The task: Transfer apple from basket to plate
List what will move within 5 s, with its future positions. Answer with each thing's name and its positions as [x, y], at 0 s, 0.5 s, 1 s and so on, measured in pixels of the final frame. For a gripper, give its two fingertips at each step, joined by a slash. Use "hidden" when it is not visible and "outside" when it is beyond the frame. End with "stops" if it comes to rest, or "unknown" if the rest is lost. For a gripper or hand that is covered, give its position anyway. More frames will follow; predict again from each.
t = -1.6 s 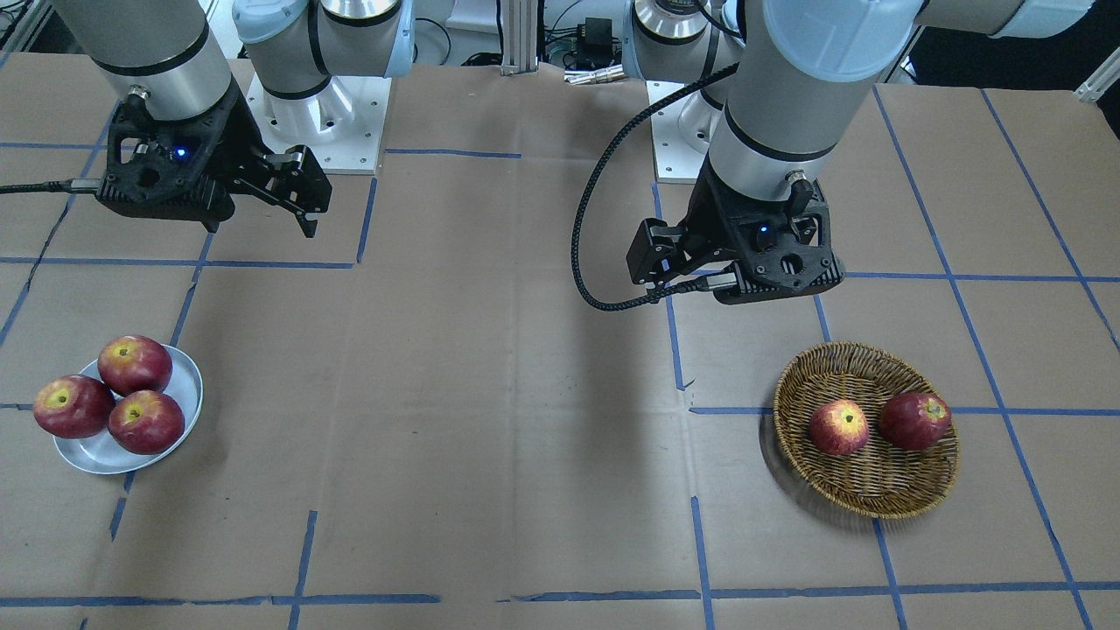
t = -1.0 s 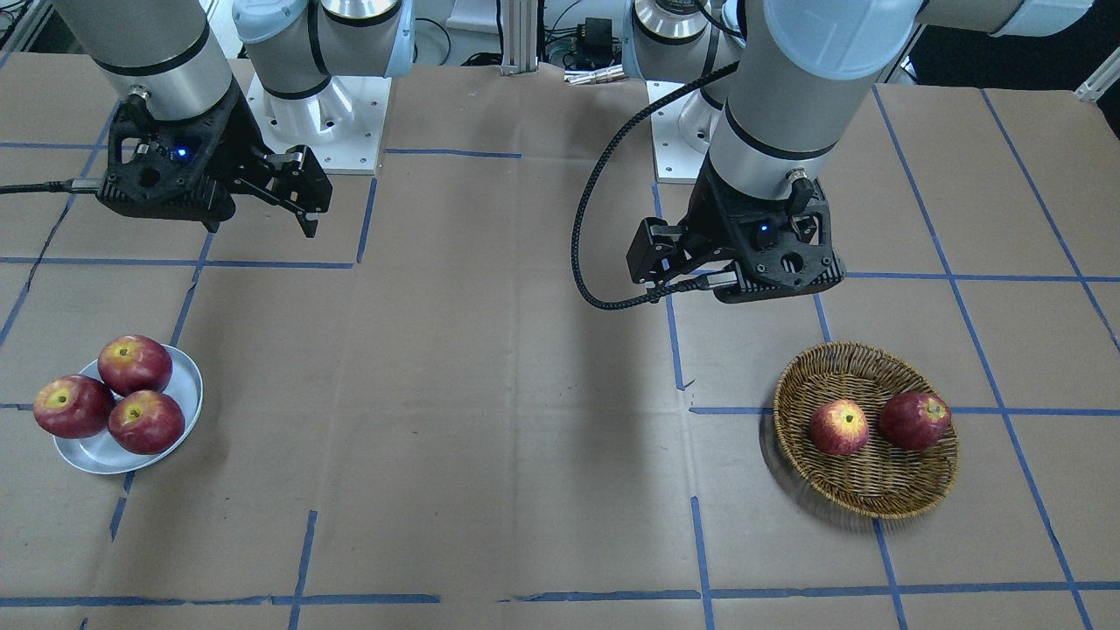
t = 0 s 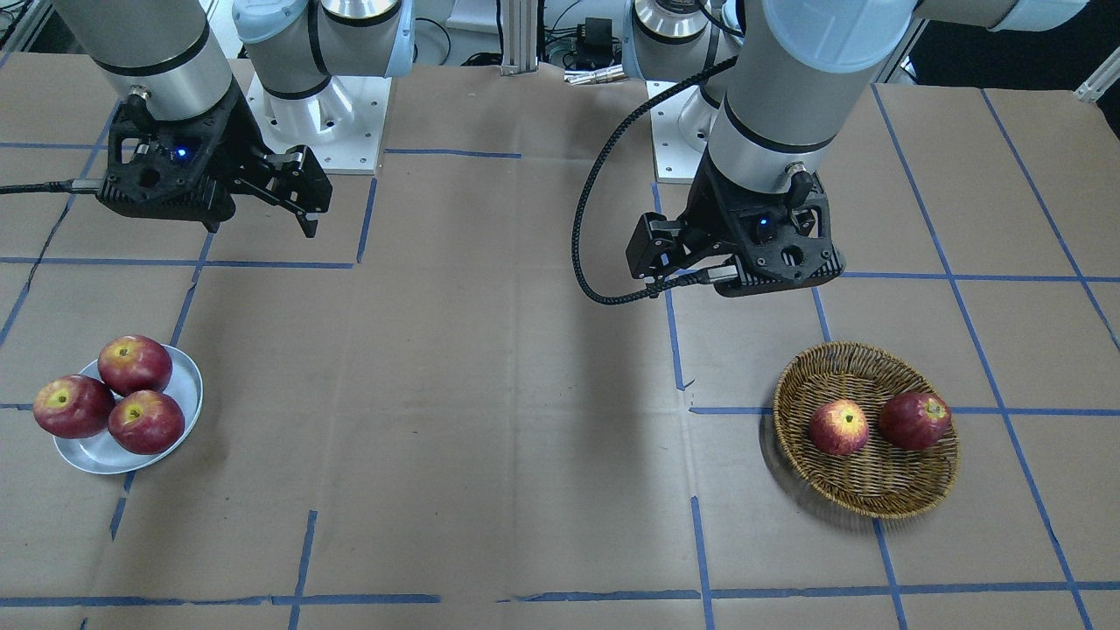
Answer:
red-yellow apple: [840, 427] [840, 427] [840, 427] [840, 427] [840, 427] [843, 430] [849, 434] [842, 436] [761, 428] [672, 420] [557, 410]
robot's left gripper: [738, 280]/[654, 289] [775, 301]/[698, 317] [842, 338]/[778, 359] [874, 388]/[814, 403] [881, 421]/[820, 432] [857, 427]/[799, 434] [846, 426]/[797, 431] [863, 436]/[827, 440] [793, 428]/[755, 433] [620, 412]/[581, 413] [532, 404]/[495, 403]

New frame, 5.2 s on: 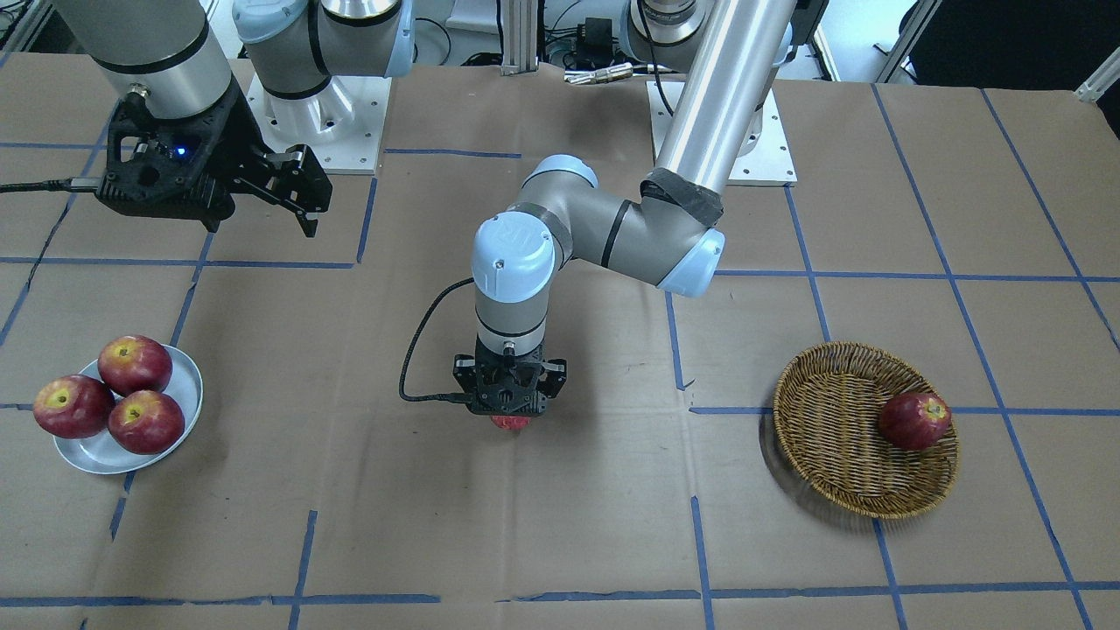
robot's left gripper: [525, 403]/[489, 401] [527, 404]/[489, 402] [534, 407]/[480, 404] [622, 379]/[549, 384] [745, 319]/[663, 320] [765, 285]/[683, 284] [766, 277]/[684, 276] [767, 276]/[685, 275] [766, 275]/[684, 274] [769, 277]/[686, 276] [769, 284]/[685, 283]
robot's right gripper: [310, 230]/[221, 225] [310, 229]/[221, 225] [310, 229]/[221, 225] [310, 229]/[221, 224] [310, 229]/[221, 225] [309, 246]/[219, 240] [359, 283]/[269, 274] [472, 334]/[387, 325] [520, 379]/[445, 371] [526, 401]/[457, 393] [538, 407]/[472, 401]

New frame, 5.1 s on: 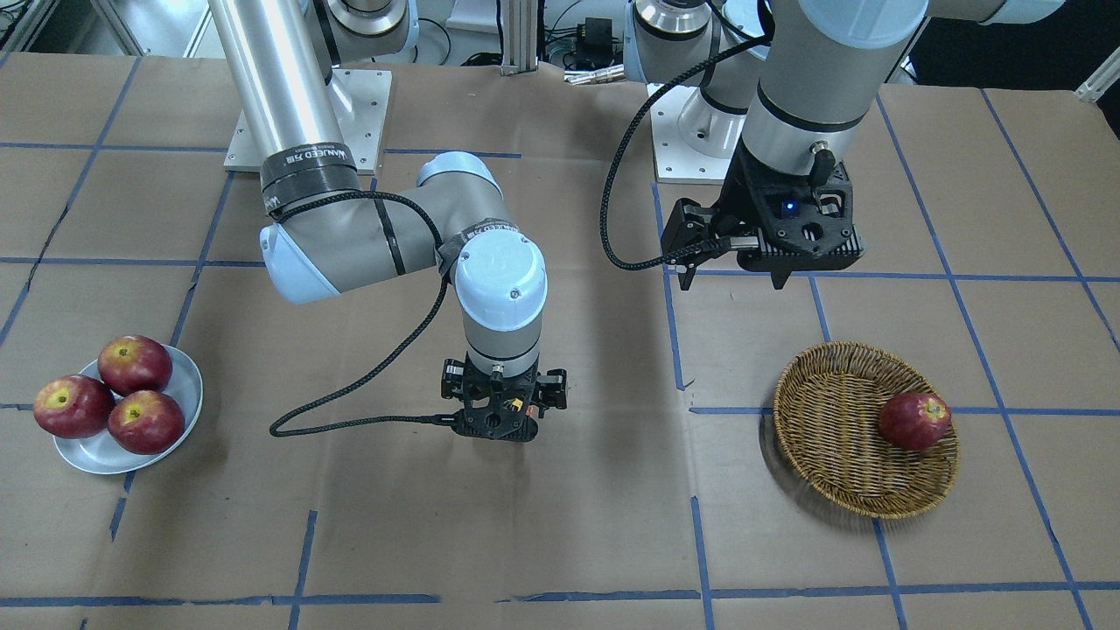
red-yellow apple: [509, 411] hidden hidden hidden [256, 362] [158, 366] [59, 369] [74, 380] [88, 387] stops
robot's right gripper: [538, 408]/[473, 402] [537, 412]/[478, 405] [526, 414]/[488, 410] [453, 383]/[412, 377] [253, 354]/[207, 349] [106, 346]/[59, 344] [91, 372]/[46, 372] [112, 389]/[69, 390] [123, 388]/[65, 388] [100, 365]/[18, 365] [125, 280]/[34, 278]

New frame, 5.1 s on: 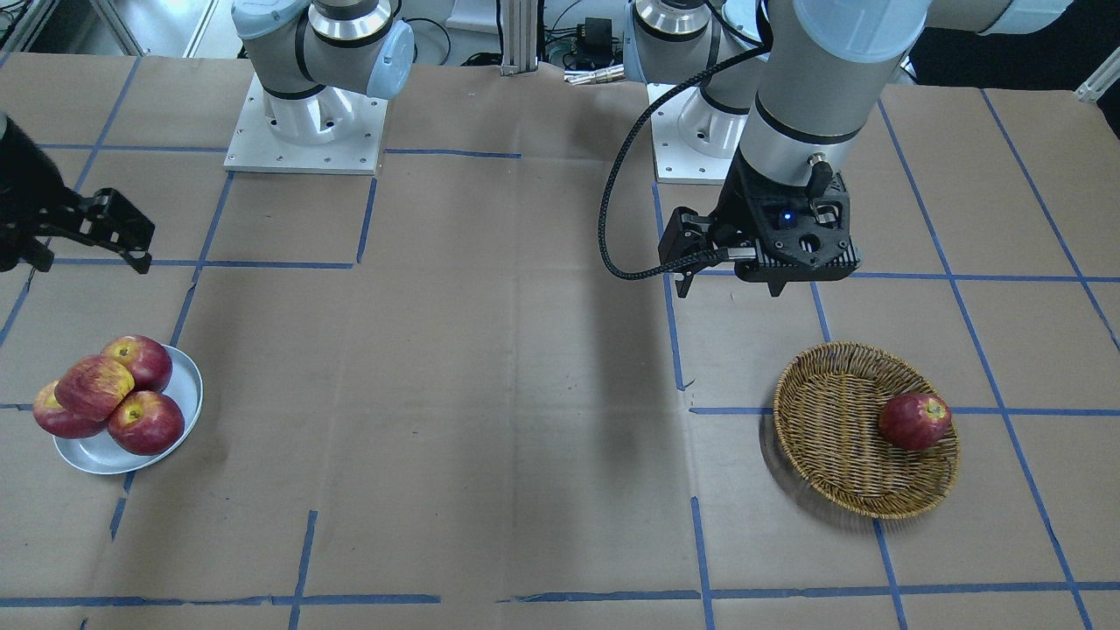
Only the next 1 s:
robot's right gripper: [142, 269]/[51, 267] [278, 213]/[187, 209] [314, 204]/[227, 205]

